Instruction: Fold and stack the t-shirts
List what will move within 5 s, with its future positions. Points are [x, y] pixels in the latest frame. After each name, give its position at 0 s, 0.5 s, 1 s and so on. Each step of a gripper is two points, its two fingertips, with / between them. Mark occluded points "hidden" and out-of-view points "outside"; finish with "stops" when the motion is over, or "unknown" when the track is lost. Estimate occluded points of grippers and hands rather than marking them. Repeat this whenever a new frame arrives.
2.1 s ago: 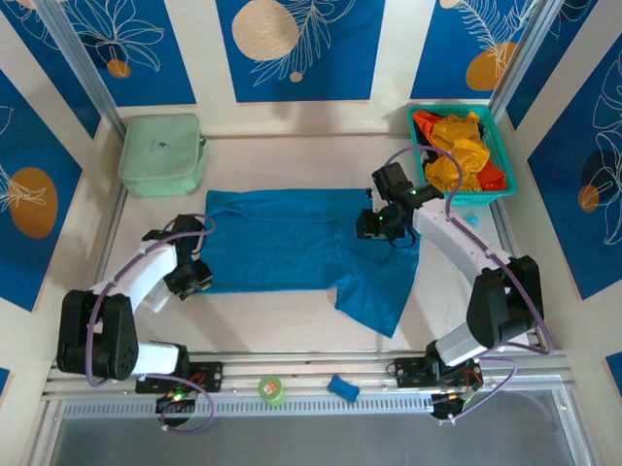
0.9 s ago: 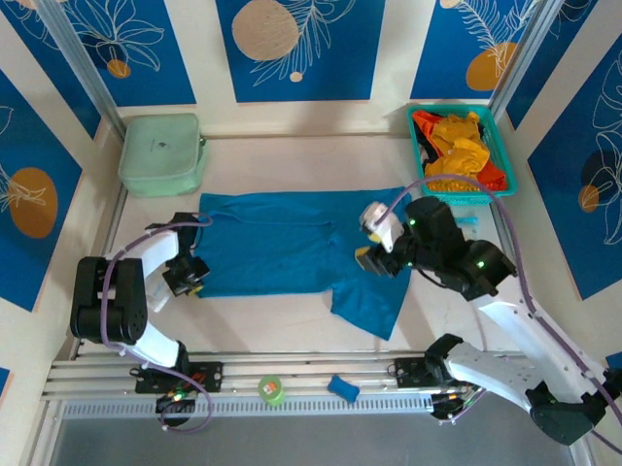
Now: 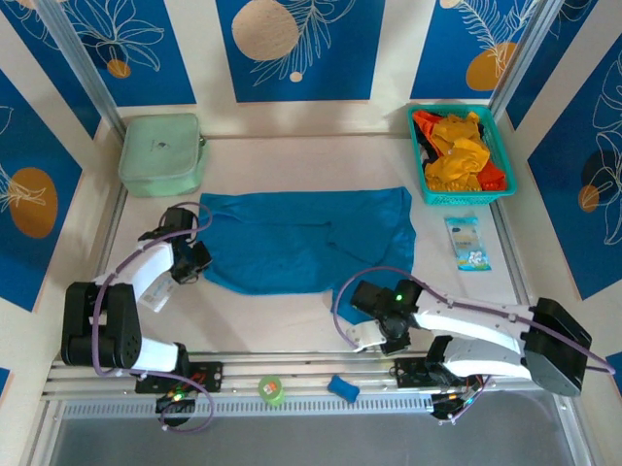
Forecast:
blue t-shirt: [317, 251] [317, 251] [317, 249] [308, 237] [306, 228] stops
robot's left gripper: [201, 269]/[202, 269] [202, 266]/[203, 266] [200, 268]/[201, 268] [194, 259]/[194, 259] [195, 239]/[196, 238] [197, 244]/[198, 243] [192, 246]/[202, 242] [184, 246]/[200, 239] [193, 234]/[194, 233] [209, 258]/[210, 257] [211, 238]/[211, 238]
robot's right gripper: [391, 345]/[385, 332] [387, 336]/[385, 332] [385, 307]/[385, 307] [384, 238]/[384, 238] [383, 205]/[383, 204] [380, 199]/[380, 199] [371, 190]/[371, 190] [376, 194]/[378, 191] [384, 181]/[393, 176] [398, 206]/[398, 206] [396, 213]/[396, 213]

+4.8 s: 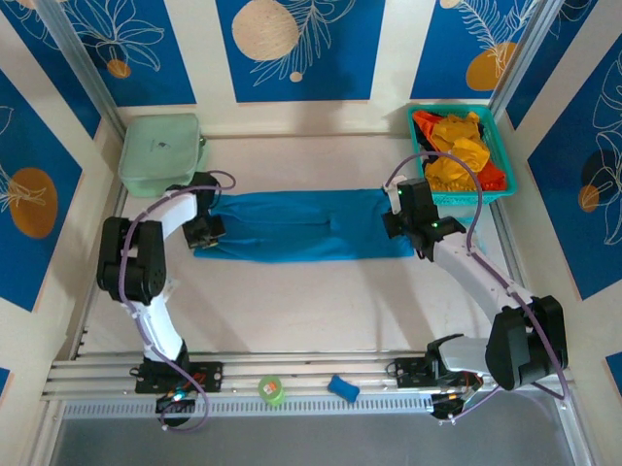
blue t-shirt: [305, 225] [305, 225] [305, 225] [305, 225] [305, 229] [293, 232] [297, 237] [299, 238] [301, 238] [306, 238] [311, 238]
robot's left gripper: [210, 244]/[211, 244] [210, 226]/[211, 226] [203, 207]/[204, 207] [216, 195]/[218, 195] [217, 216]/[217, 216] [219, 262]/[220, 262] [249, 300]/[251, 300] [242, 267]/[253, 265] [247, 288]/[254, 287] [274, 297]/[280, 296] [271, 303]/[282, 302]
robot's right gripper: [398, 212]/[398, 212] [395, 220]/[395, 220] [395, 224]/[398, 223] [383, 257]/[384, 257] [374, 243]/[375, 243] [361, 203]/[361, 203] [343, 178]/[343, 178] [347, 188]/[347, 188] [338, 239]/[338, 239] [341, 222]/[341, 222] [346, 222]/[346, 222]

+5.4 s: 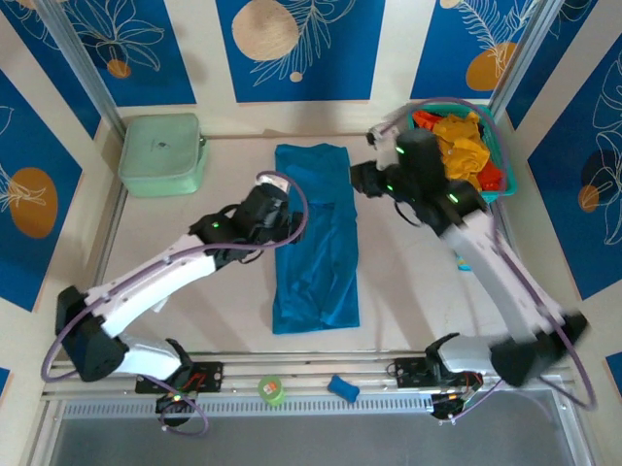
blue t-shirt: [316, 239] [316, 239] [316, 239] [316, 239] [316, 239] [316, 239] [316, 239] [317, 241] [318, 239] [320, 225] [320, 217]
robot's left gripper: [265, 211]/[298, 219] [280, 227]/[288, 256] [289, 300]/[278, 320] [289, 311]/[276, 330] [288, 315]/[275, 332] [284, 316]/[270, 334] [286, 324]/[273, 339] [279, 329]/[279, 329] [285, 308]/[285, 309] [290, 256]/[290, 257] [291, 217]/[291, 218]
robot's right gripper: [356, 169]/[368, 165] [364, 297]/[367, 273] [357, 339]/[352, 321] [357, 327]/[352, 308] [358, 329]/[354, 312] [357, 328]/[353, 313] [357, 328]/[353, 313] [354, 322]/[353, 319] [355, 327]/[354, 327] [357, 272]/[357, 272] [356, 231]/[356, 231]

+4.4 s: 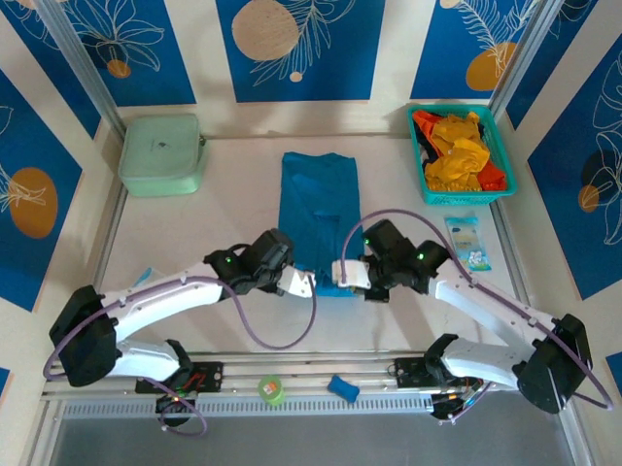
blue t-shirt: [320, 226] [320, 218] stops
robot's left gripper: [290, 266]/[289, 267] [290, 221]/[290, 222] [295, 215]/[294, 216] [293, 195]/[292, 213] [272, 163]/[283, 187] [202, 125]/[238, 144] [276, 203]/[273, 238] [290, 251]/[274, 280] [297, 251]/[280, 278] [295, 254]/[284, 269] [289, 254]/[278, 268]
robot's right gripper: [356, 286]/[356, 286] [356, 237]/[356, 237] [355, 216]/[355, 216] [352, 216]/[356, 205] [360, 195]/[368, 183] [378, 192]/[390, 173] [367, 266]/[361, 244] [366, 277]/[358, 259] stops

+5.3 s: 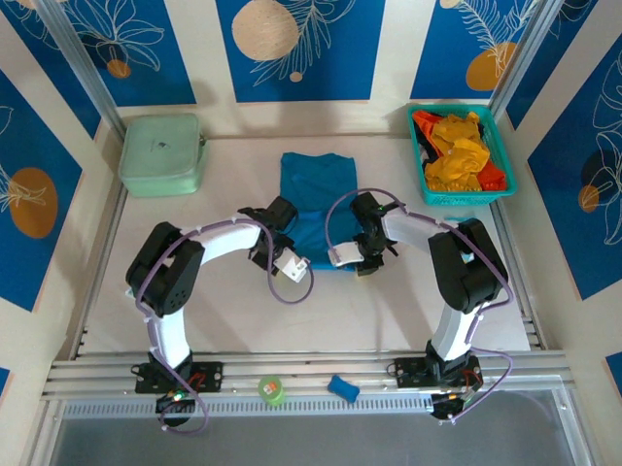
blue t-shirt: [319, 214] [322, 217] [320, 221] [315, 226] [310, 229] [306, 225] [304, 221] stops
robot's left gripper: [286, 258]/[277, 269] [283, 260]/[282, 261] [279, 265]/[279, 265] [270, 262]/[269, 263] [268, 208]/[268, 209] [274, 198]/[274, 199] [270, 184]/[272, 202] [228, 120]/[252, 146] [196, 157]/[234, 169] [234, 220]/[262, 222] [260, 219]/[277, 220]
robot's right gripper: [360, 272]/[357, 263] [358, 268]/[357, 268] [361, 285]/[360, 284] [363, 279]/[363, 279] [357, 226]/[357, 226] [354, 208]/[354, 208] [350, 204]/[355, 184] [362, 148]/[394, 130] [391, 193]/[419, 197] [349, 232]/[375, 238] [337, 226]/[355, 231]

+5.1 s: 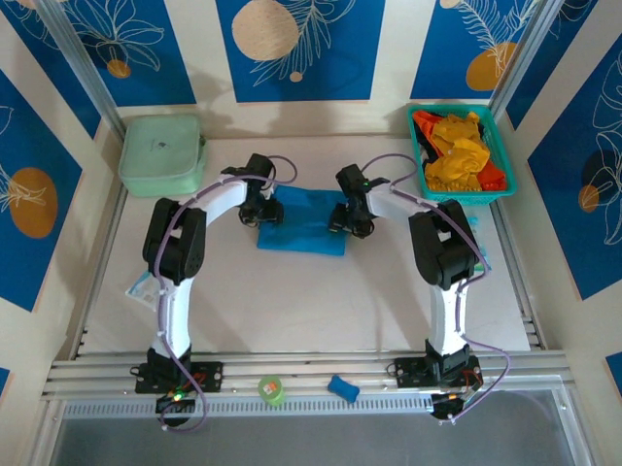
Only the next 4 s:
blue t-shirt: [304, 220] [306, 204] [307, 188] [308, 173] [309, 163] stops
robot's left gripper: [262, 221]/[277, 222] [275, 213]/[276, 213] [282, 177]/[283, 177] [277, 164]/[278, 165] [256, 153]/[285, 161] [221, 131]/[257, 140] [173, 202]/[212, 205] [176, 234]/[211, 235] [182, 217]/[216, 219]
robot's right gripper: [337, 229]/[352, 233] [338, 217]/[338, 217] [346, 173]/[346, 173] [342, 167]/[343, 167] [339, 150]/[363, 160] [362, 145]/[392, 153] [388, 218]/[422, 216] [388, 240]/[421, 234] [387, 230]/[418, 225]

